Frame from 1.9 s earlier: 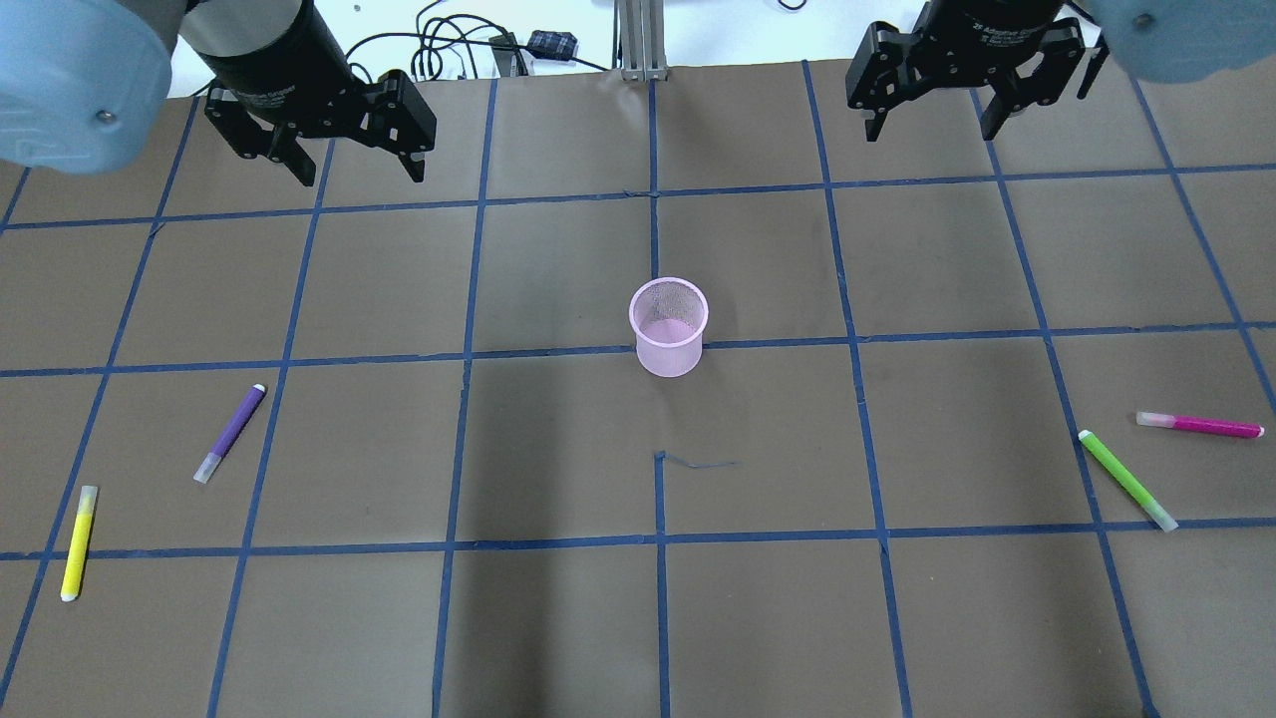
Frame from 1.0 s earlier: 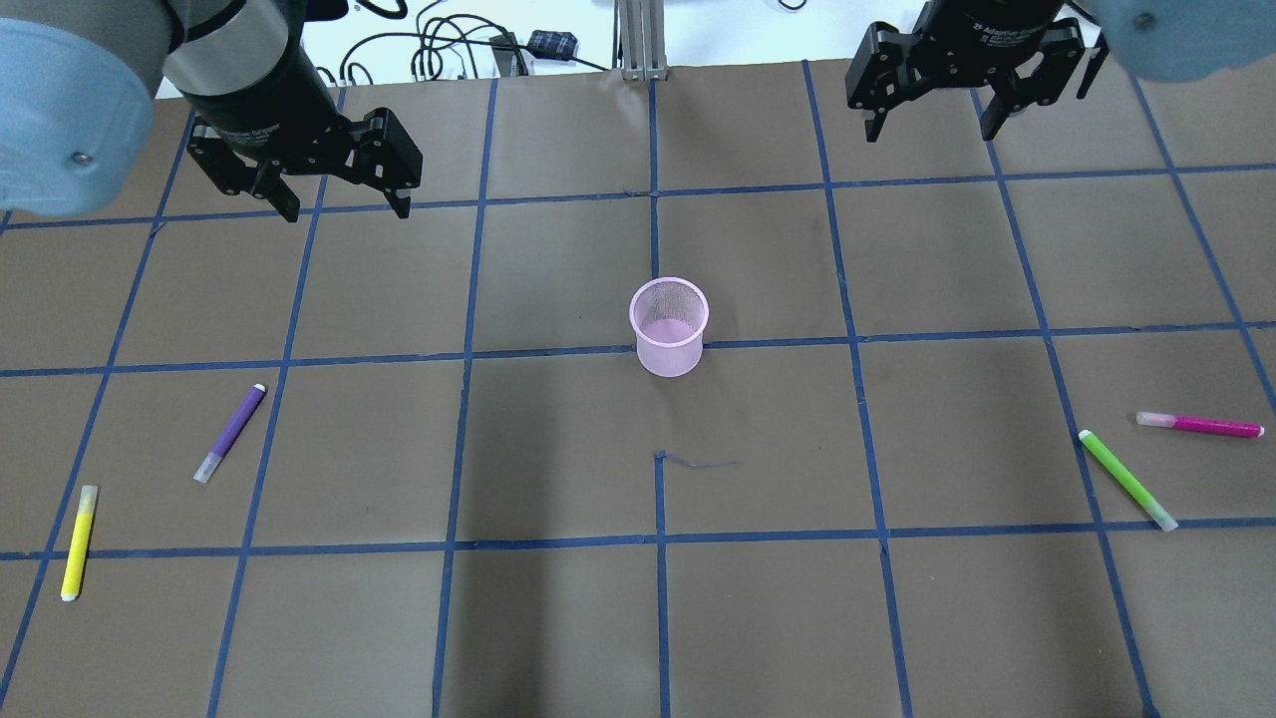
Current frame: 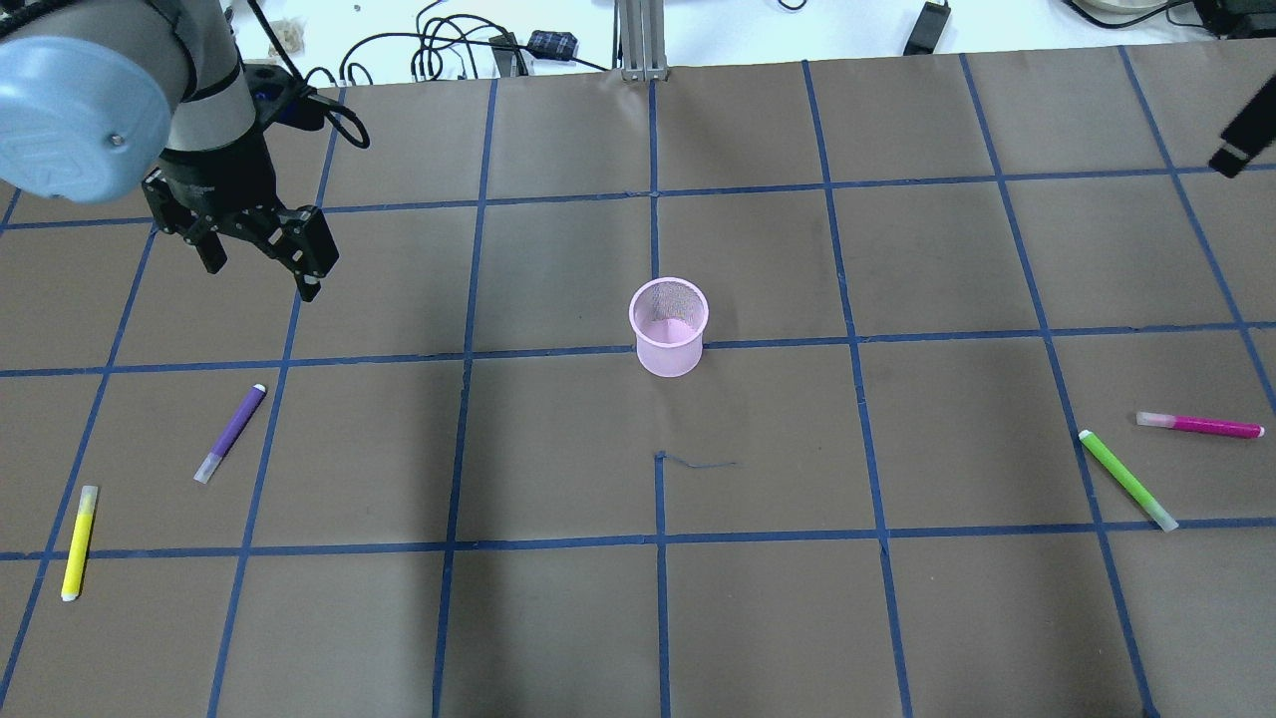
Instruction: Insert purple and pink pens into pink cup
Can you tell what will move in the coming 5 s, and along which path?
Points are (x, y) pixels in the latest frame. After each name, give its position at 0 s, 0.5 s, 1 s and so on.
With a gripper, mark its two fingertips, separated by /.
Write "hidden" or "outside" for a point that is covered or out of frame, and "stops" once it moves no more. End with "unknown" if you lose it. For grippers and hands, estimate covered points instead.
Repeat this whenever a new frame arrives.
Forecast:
pink pen: (1200, 425) (1200, 425) (1200, 425) (1200, 425) (1200, 425) (1200, 425) (1210, 423) (1208, 389) (1174, 311) (1011, 246) (827, 233)
robot's left gripper: (213, 290)/(296, 314) (190, 349)/(254, 379) (218, 355)/(273, 386) (221, 365)/(274, 396) (222, 372)/(276, 403) (224, 386)/(277, 417) (223, 391)/(276, 421) (224, 387)/(272, 416) (229, 391)/(268, 416) stops
robot's right gripper: outside outside outside outside/(1269, 304) (1251, 439)/(1228, 373) (1253, 454)/(1230, 399) (1241, 434)/(1235, 421) outside (1271, 300)/(1265, 285) (1045, 228)/(1043, 214) (835, 236)/(837, 223)

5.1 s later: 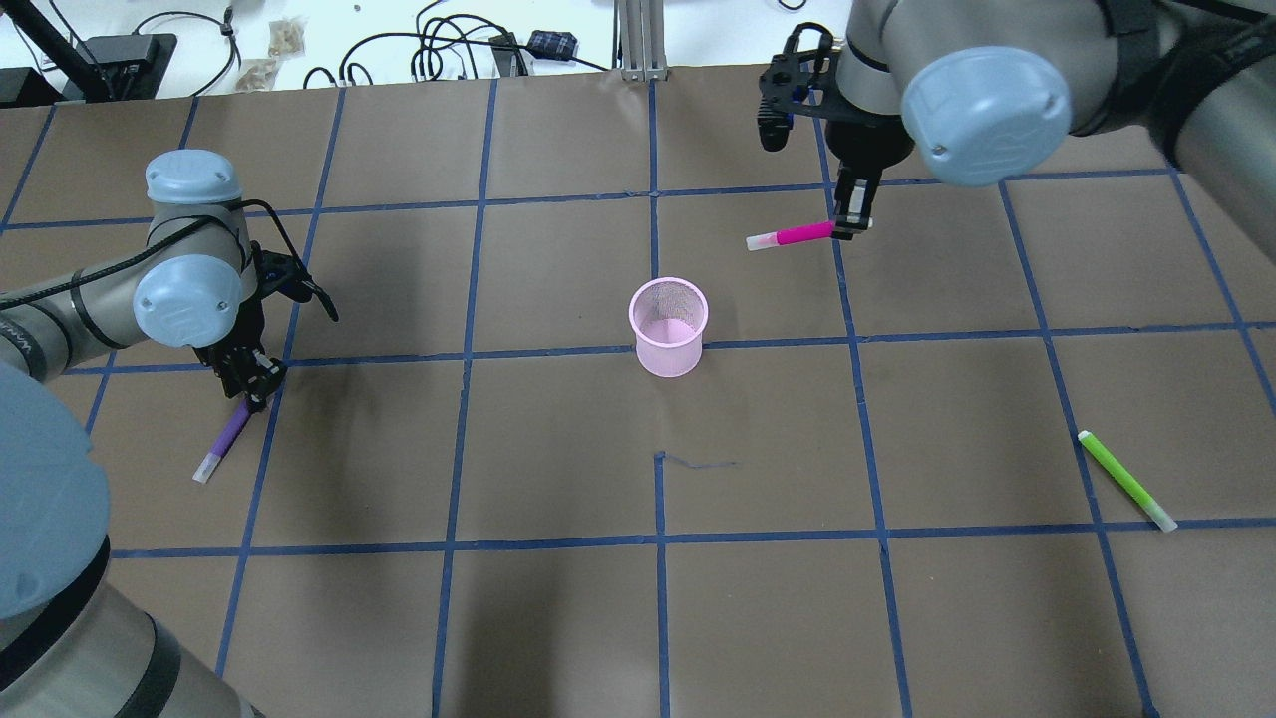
purple pen: (229, 433) (222, 426) (216, 407) (216, 392) (229, 374) (266, 347) (415, 278) (547, 236) (605, 228) (636, 235) (652, 269)
pink pen: (807, 233) (720, 271) (713, 293) (694, 313) (675, 327) stops
robot's left gripper: (240, 398)/(258, 408) (244, 397)/(253, 402) (235, 376)/(245, 382) (238, 360)/(248, 366) (245, 344)/(255, 350) (282, 304)/(292, 309) (408, 238)/(419, 242) (542, 188)/(555, 189) (609, 180)/(623, 181) (634, 196)/(648, 197) (647, 224)/(660, 225)
robot's right gripper: (813, 236)/(816, 224) (743, 271)/(746, 259) (747, 295)/(751, 283) (724, 301)/(729, 288) (705, 315)/(722, 275) (751, 249)/(795, 181) (884, 190)/(960, 134) (883, 184)/(989, 167) (862, 189)/(967, 186) stops

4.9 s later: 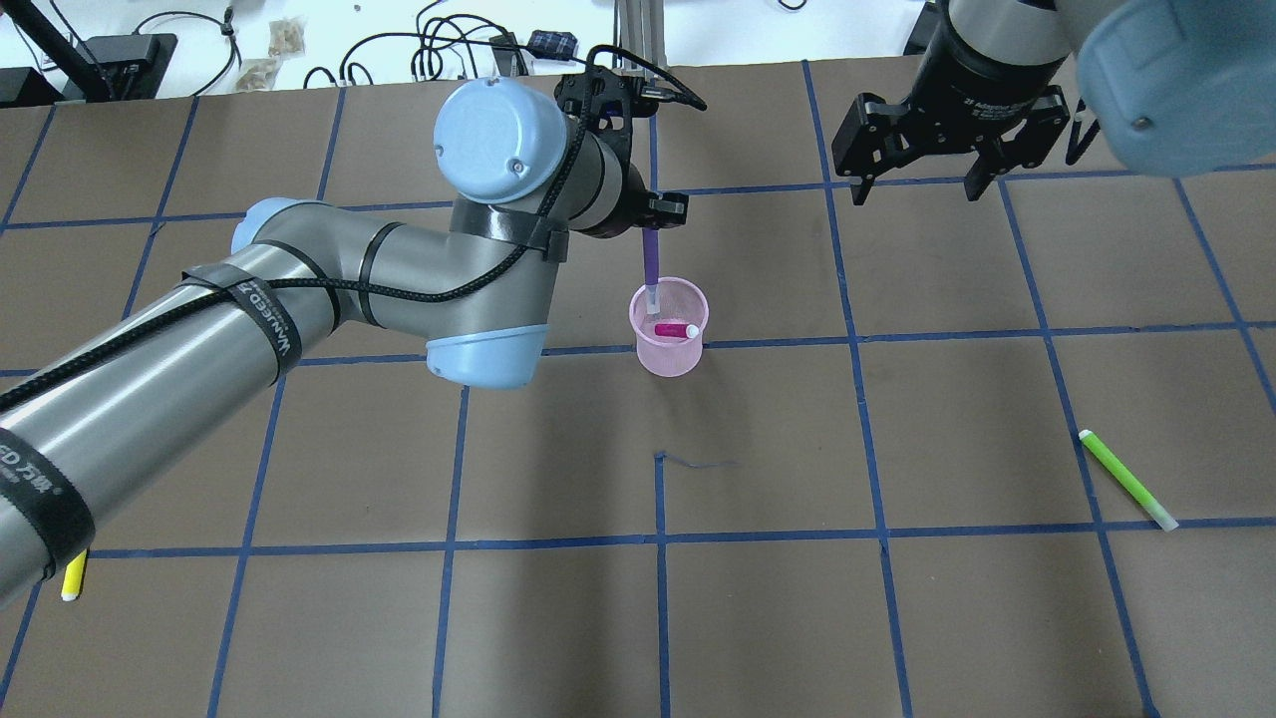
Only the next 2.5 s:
purple pen: (652, 265) (652, 296) (659, 304) (667, 308) stops
robot's left gripper: (646, 222)/(659, 223) (645, 252)/(658, 253) (637, 254)/(663, 256) (572, 224)/(641, 228) (401, 248)/(480, 263) (282, 234)/(379, 246)

